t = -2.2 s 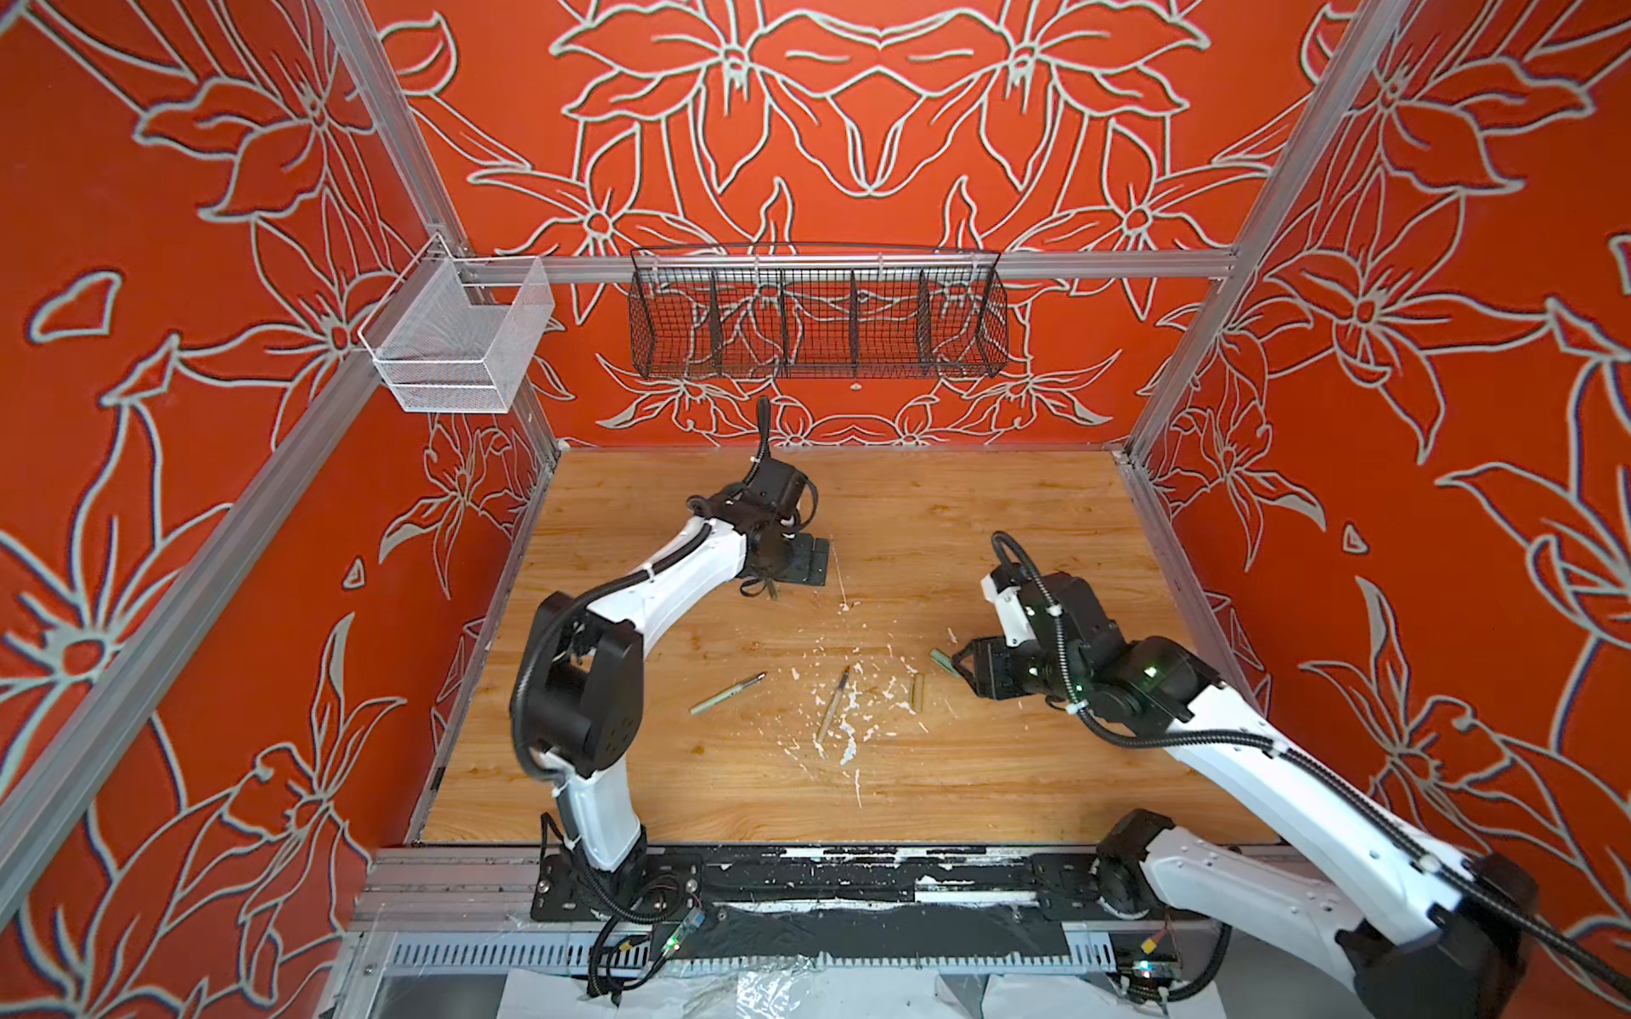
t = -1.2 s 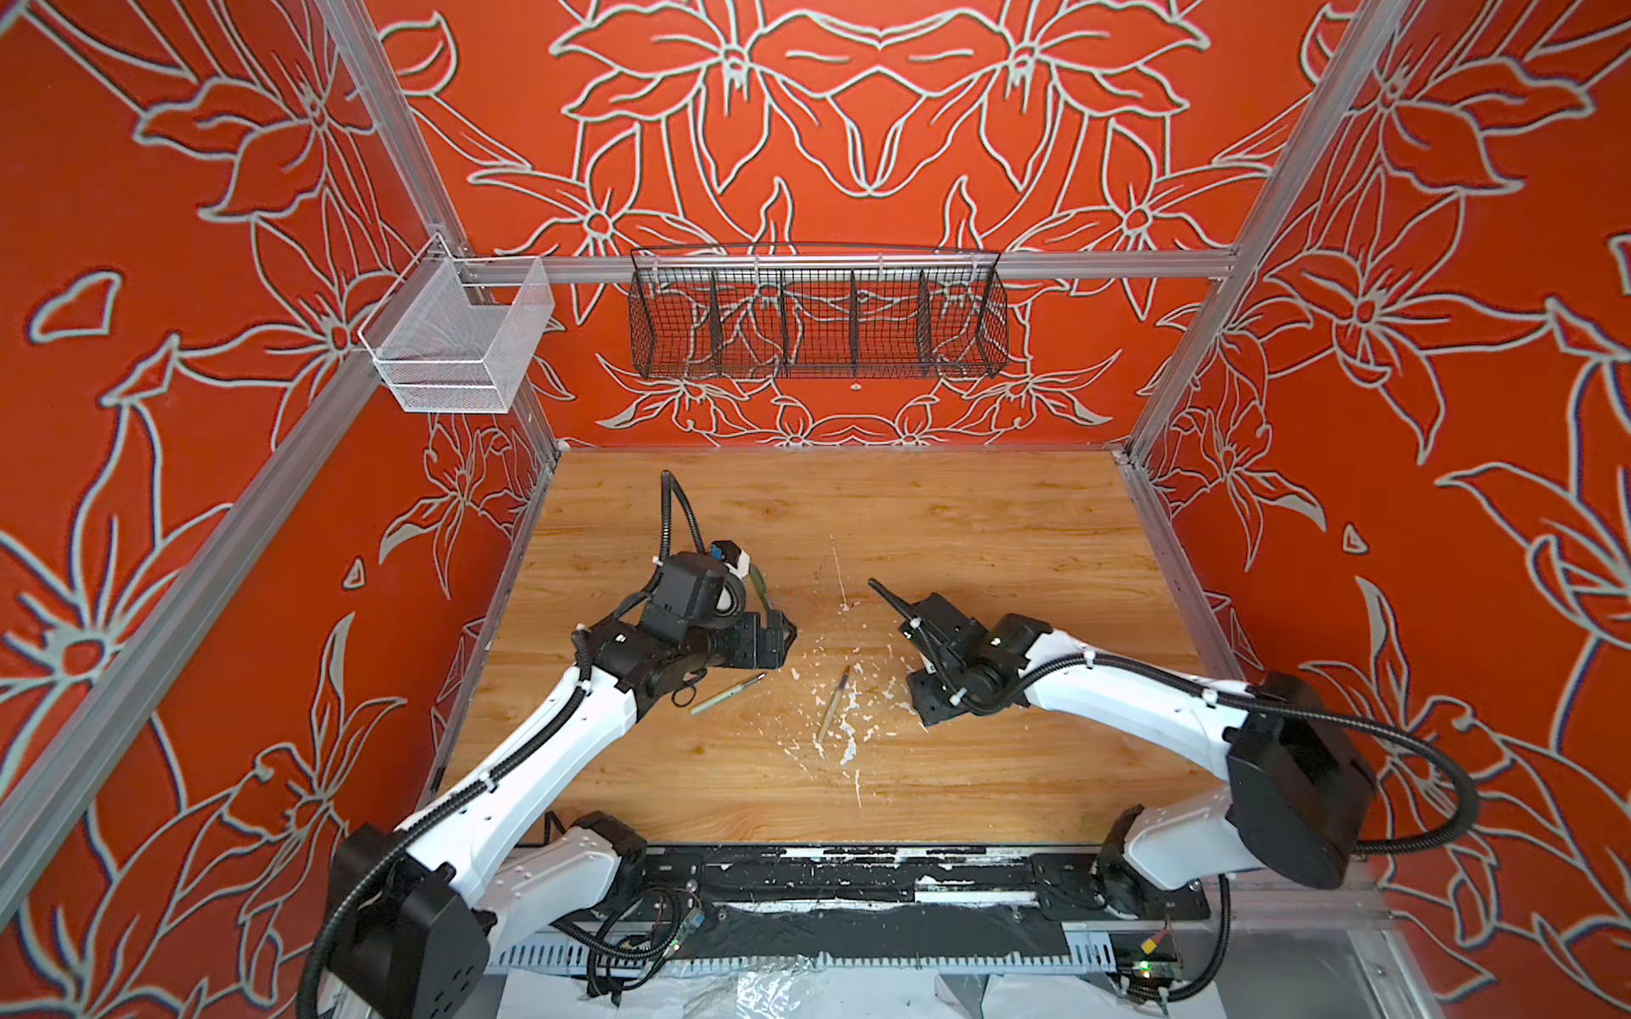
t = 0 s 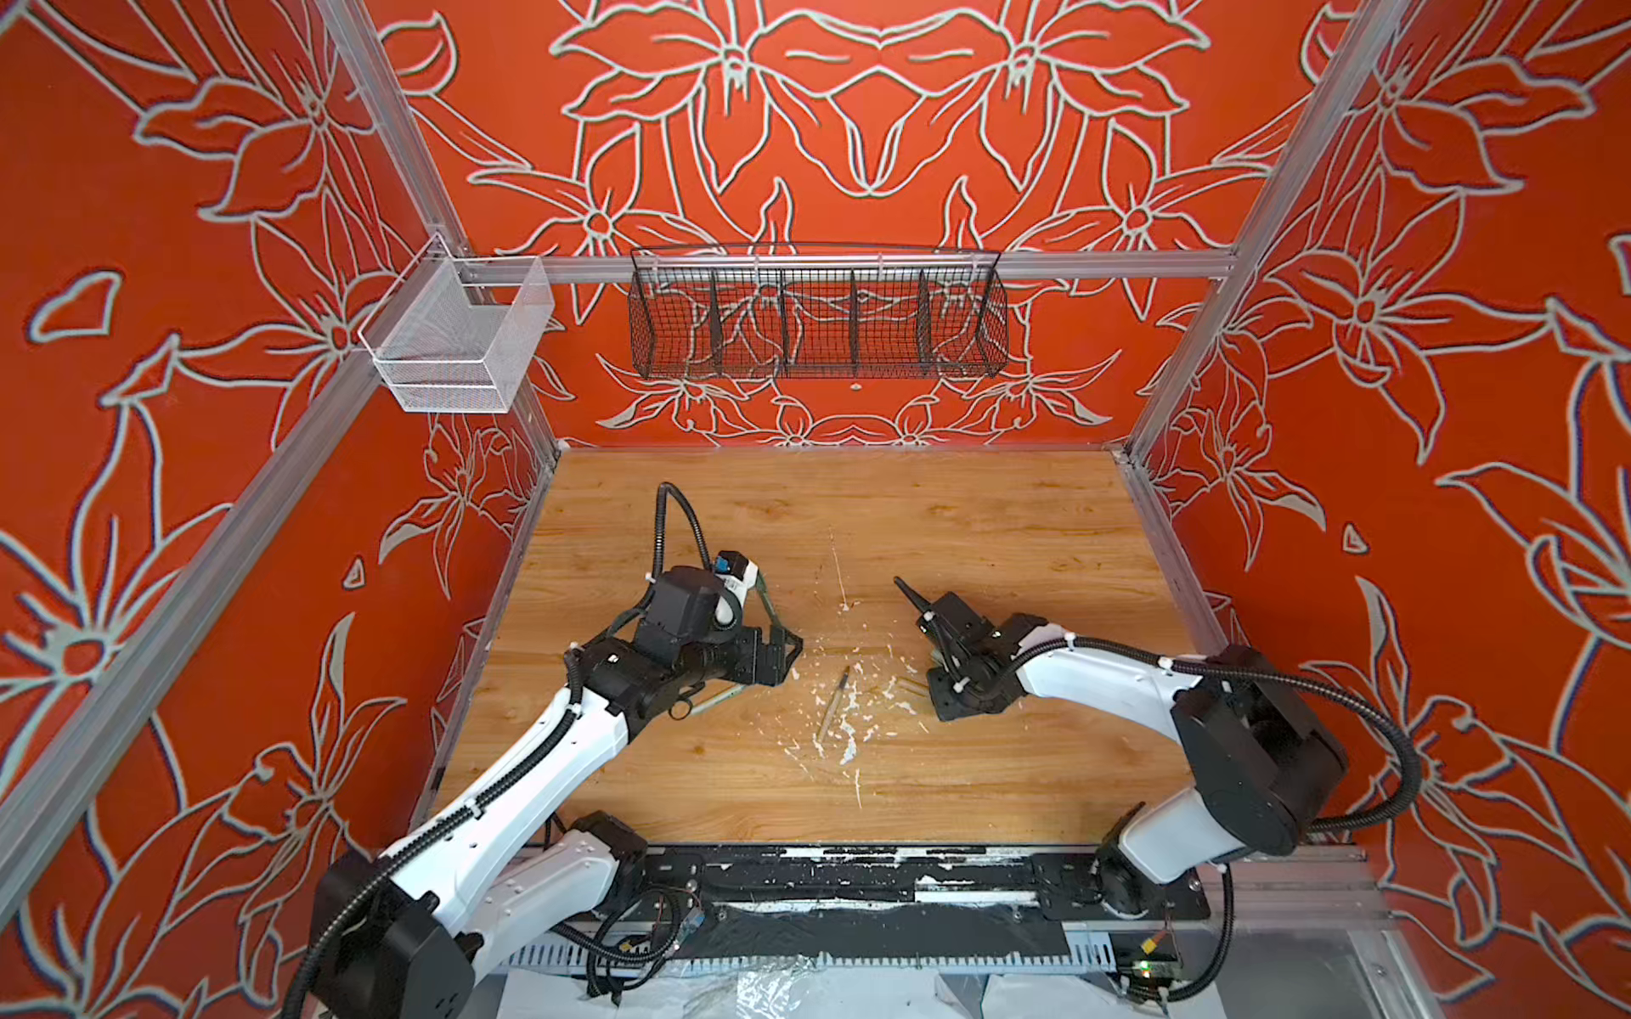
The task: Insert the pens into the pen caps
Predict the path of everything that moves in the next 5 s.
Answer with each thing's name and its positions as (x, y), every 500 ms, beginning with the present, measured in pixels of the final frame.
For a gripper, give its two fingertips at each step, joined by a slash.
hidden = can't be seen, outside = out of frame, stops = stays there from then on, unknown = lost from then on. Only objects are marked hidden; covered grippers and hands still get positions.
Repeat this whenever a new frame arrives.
robot's right gripper: (940, 703)/(968, 698) (908, 711)/(937, 715) (897, 688)/(927, 694) (883, 662)/(911, 659) (897, 676)/(920, 668) (902, 679)/(918, 673) (906, 672)/(917, 668) (903, 675)/(911, 672) (884, 676)/(897, 675) (894, 671)/(915, 666) (886, 682)/(907, 669)

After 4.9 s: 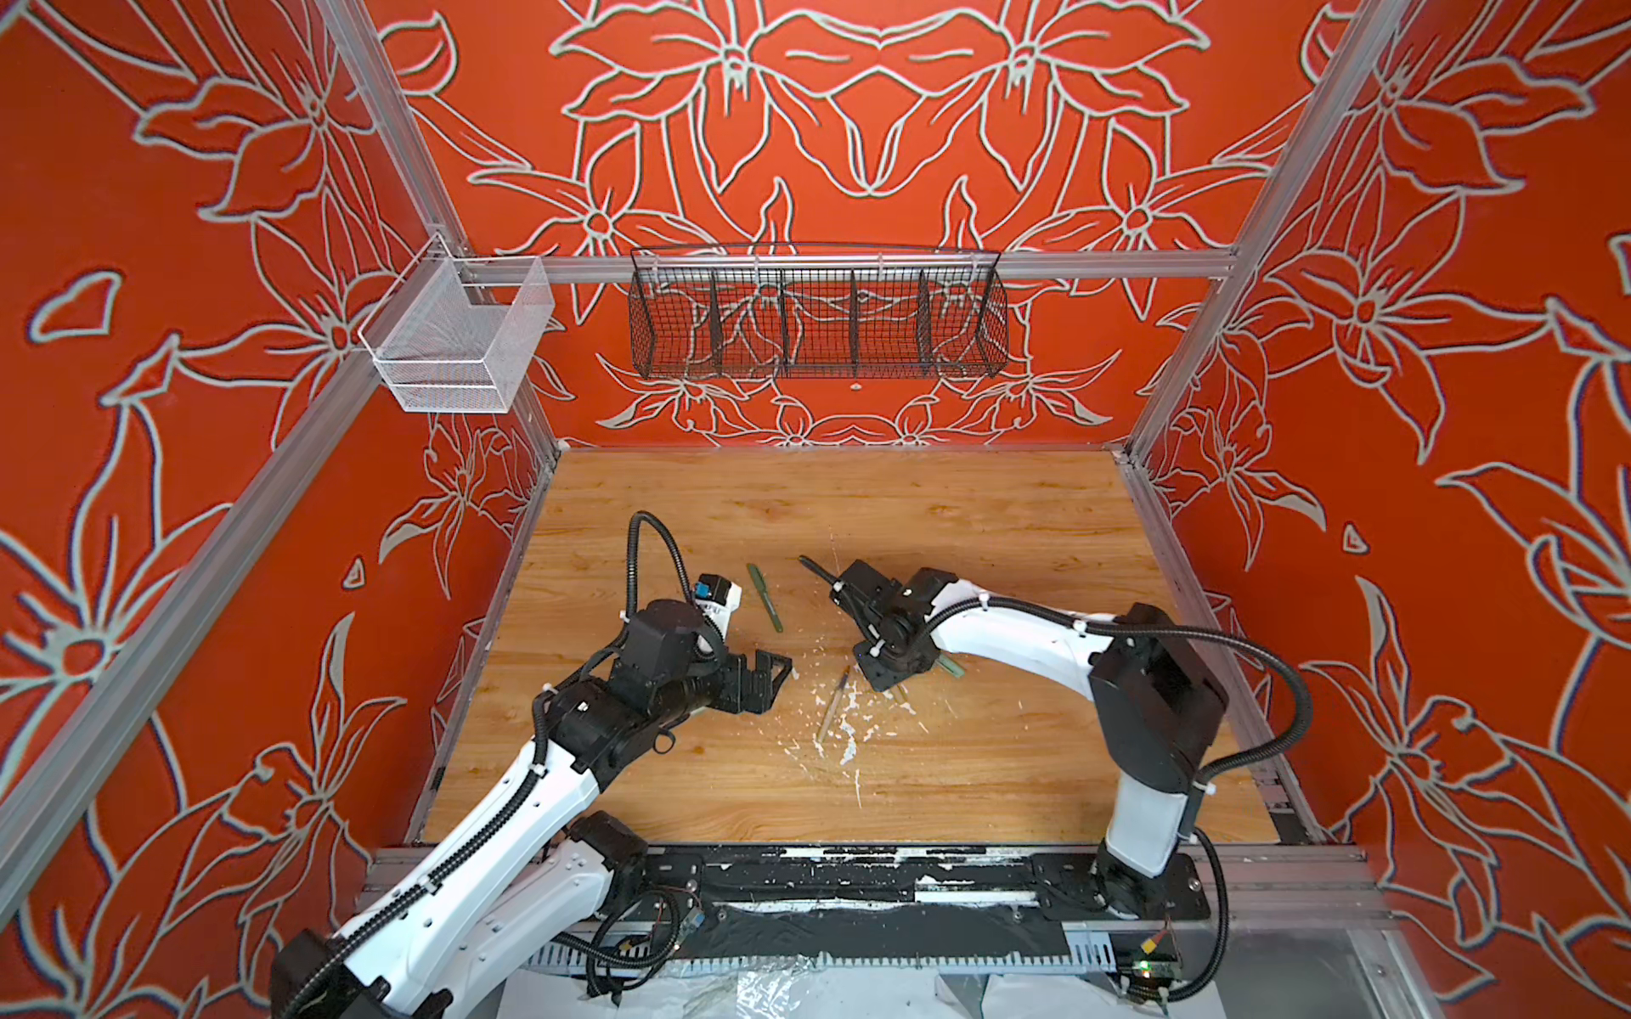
tan pen: (831, 701) (831, 701) (831, 701) (831, 701) (831, 701) hidden hidden hidden (874, 657) (886, 656) (910, 655)
tan pen cap: hidden hidden hidden hidden hidden (917, 647) (925, 642) (933, 637) (943, 621) (947, 596) (945, 563)
robot's left gripper: (731, 653)/(788, 665) (729, 653)/(786, 665) (729, 654)/(786, 666) (743, 665)/(799, 679) (776, 708)/(831, 731) (809, 713)/(847, 733) (815, 716)/(838, 729) (829, 720)/(832, 722) (848, 696)/(851, 698) (879, 684)/(882, 686) (897, 678)/(899, 680)
robot's right gripper: (878, 673)/(900, 661) (885, 686)/(905, 673) (886, 684)/(895, 679) (890, 673)/(897, 670) (908, 649)/(915, 649) (916, 648)/(922, 648) (925, 643)/(931, 643) (933, 637)/(939, 637) (939, 622)/(945, 622) (960, 569)/(965, 569) (947, 556)/(951, 556)

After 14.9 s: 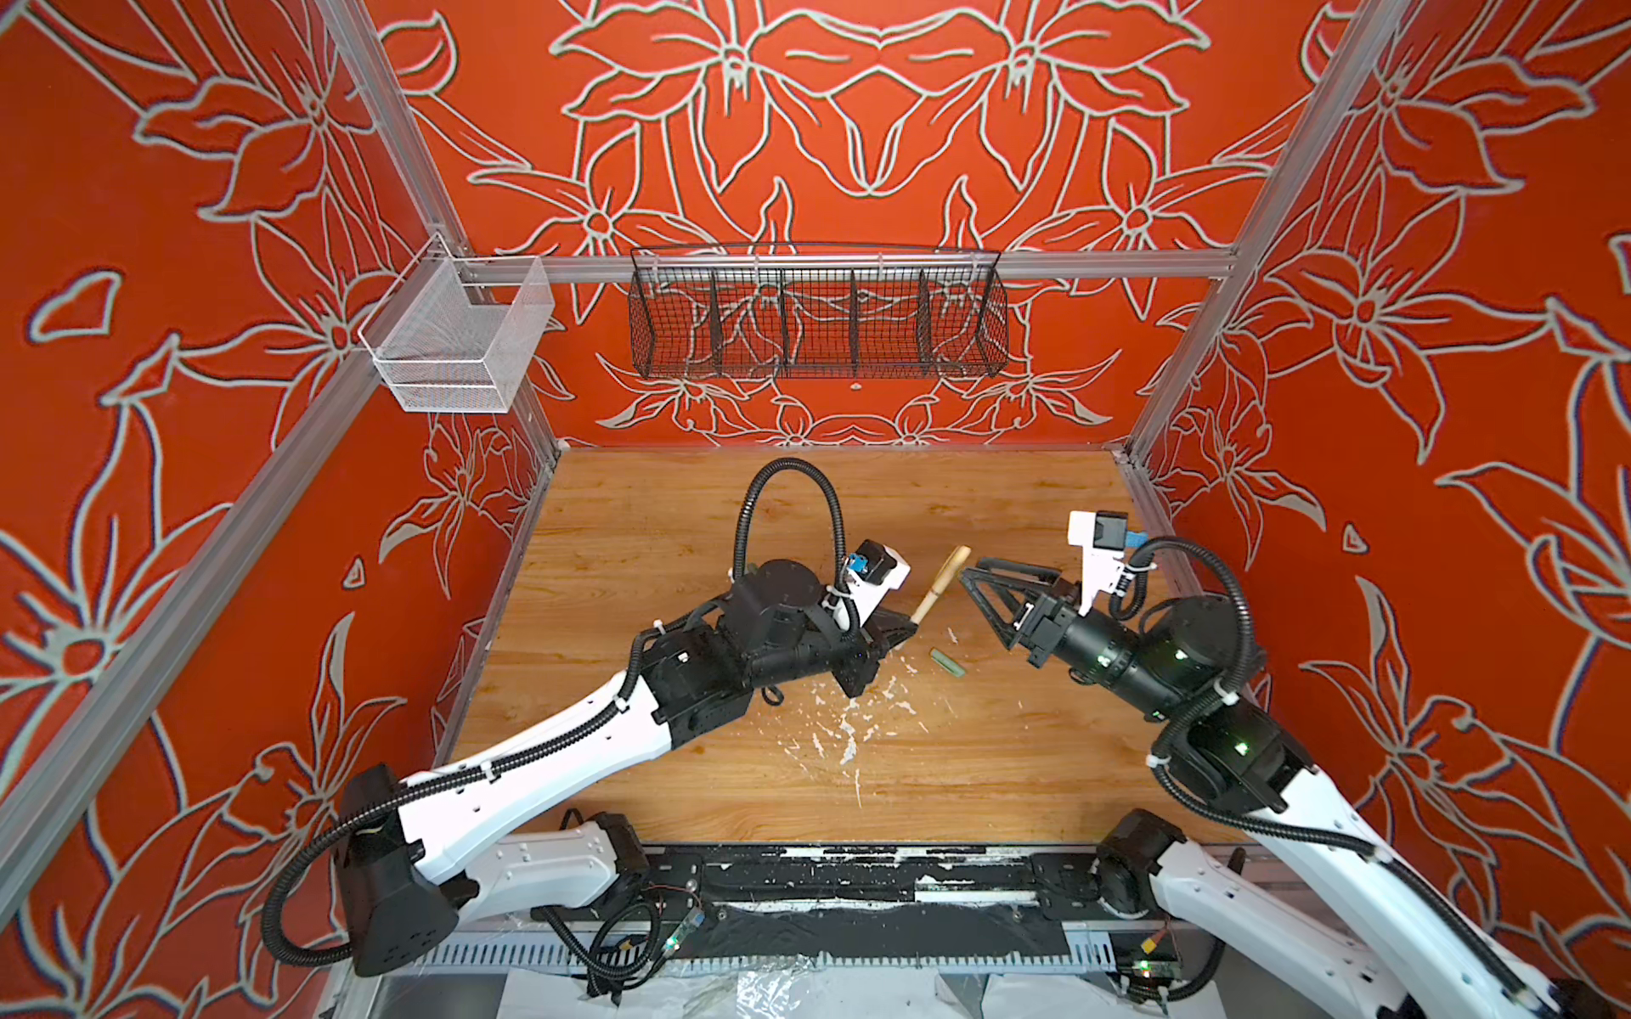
tan pen: (928, 601) (925, 604) (925, 604) (927, 602) (929, 603) (930, 612) (927, 619) (921, 624) (922, 569) stops
tan pen cap: (953, 566) (945, 576) (943, 576) (945, 574) (949, 575) (953, 584) (953, 594) (944, 600) (941, 537) stops
robot's left gripper: (911, 625)/(913, 628) (909, 629)/(912, 632) (908, 628)/(911, 631) (908, 629)/(911, 632) (914, 620)/(916, 623) (912, 626)/(914, 629) (906, 631)/(909, 634) (898, 636)/(900, 639) (911, 582)/(914, 585) (909, 599)/(912, 602) (913, 602)/(915, 605)
robot's right gripper: (960, 574)/(975, 564) (945, 560)/(961, 553) (939, 556)/(946, 551) (941, 554)/(944, 552) (946, 554)/(949, 552) (946, 569)/(949, 568) (944, 585)/(947, 583) (932, 590)/(935, 589) (942, 604)/(956, 596) (953, 570)/(965, 554) (931, 553)/(942, 542)

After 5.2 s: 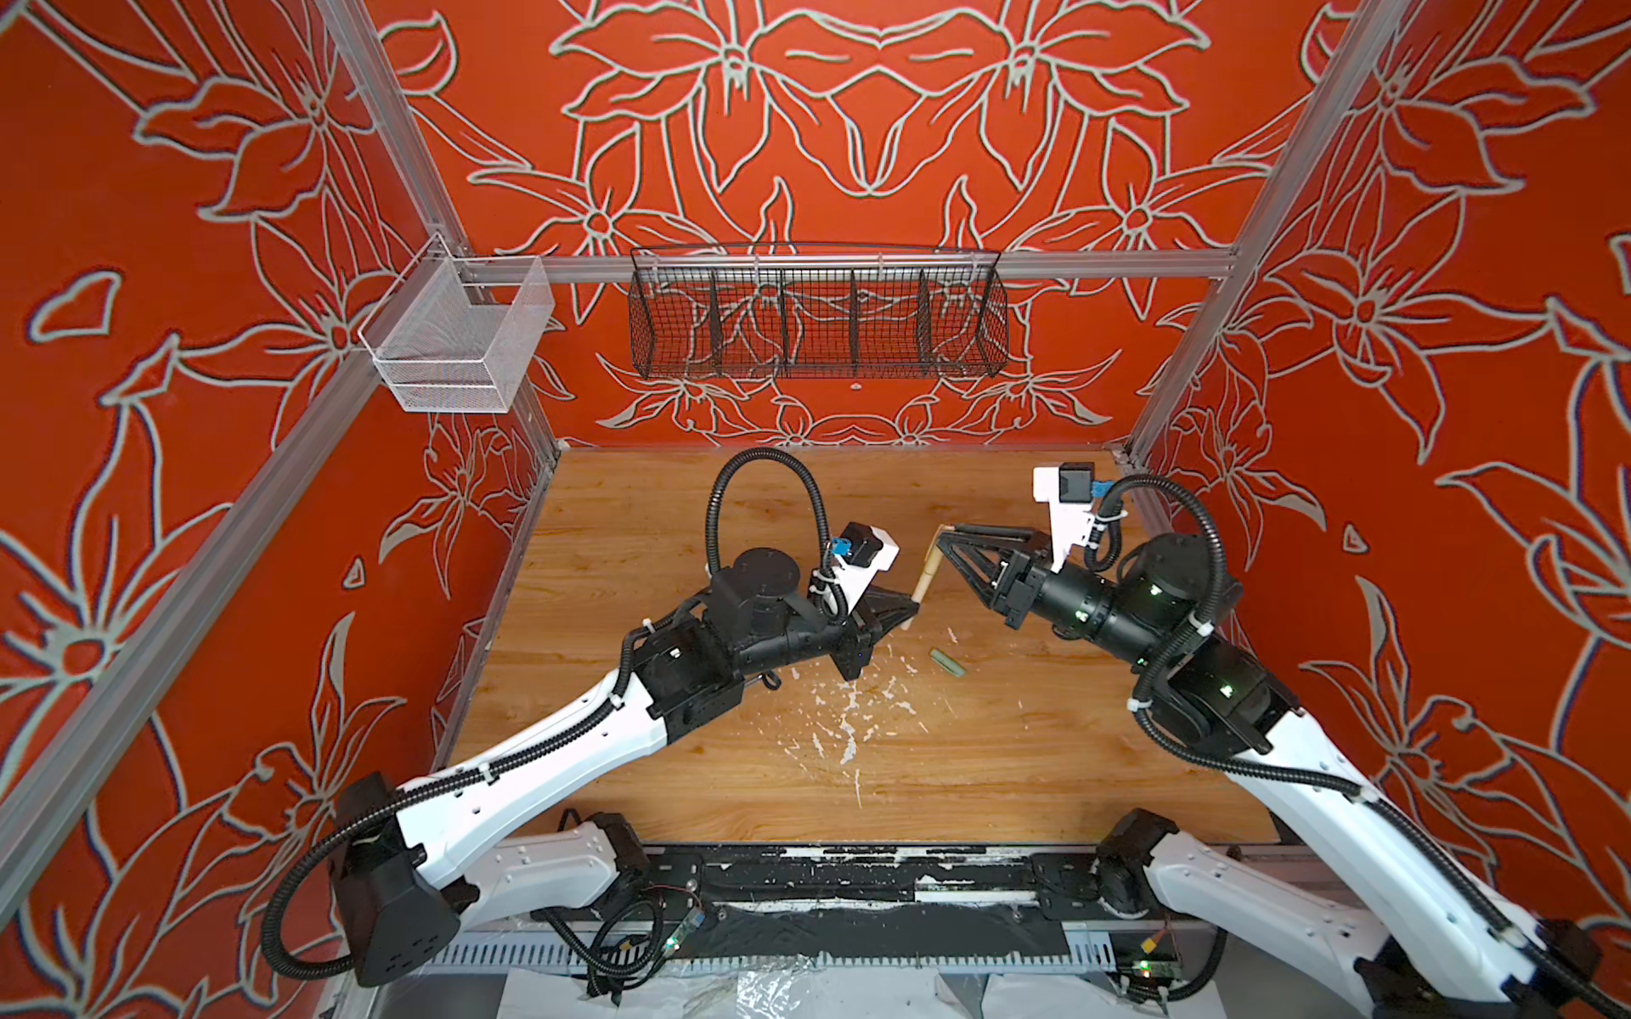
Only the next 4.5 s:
tan pen: (925, 578) (925, 588) (925, 591) (929, 596) (917, 700) (893, 644) (835, 609) (829, 609) (833, 609) (815, 611)
tan pen cap: (938, 548) (938, 557) (938, 560) (941, 566) (923, 664) (901, 612) (835, 581) (824, 584) (825, 587) (805, 591)
robot's left gripper: (913, 604)/(915, 607) (915, 607)/(917, 610) (918, 609)/(919, 612) (919, 603)/(921, 605) (920, 529)/(922, 531) (835, 570)/(863, 590) (716, 618)/(784, 635) (704, 640)/(772, 648) (698, 649)/(765, 652) (699, 660)/(765, 660)
robot's right gripper: (939, 539)/(948, 531) (935, 539)/(944, 535) (937, 532)/(942, 530) (940, 536)/(944, 534) (918, 635)/(922, 633) (909, 560)/(915, 559) (822, 554)/(828, 554) (813, 565)/(818, 565) (817, 566)/(828, 567) (831, 550)/(850, 550)

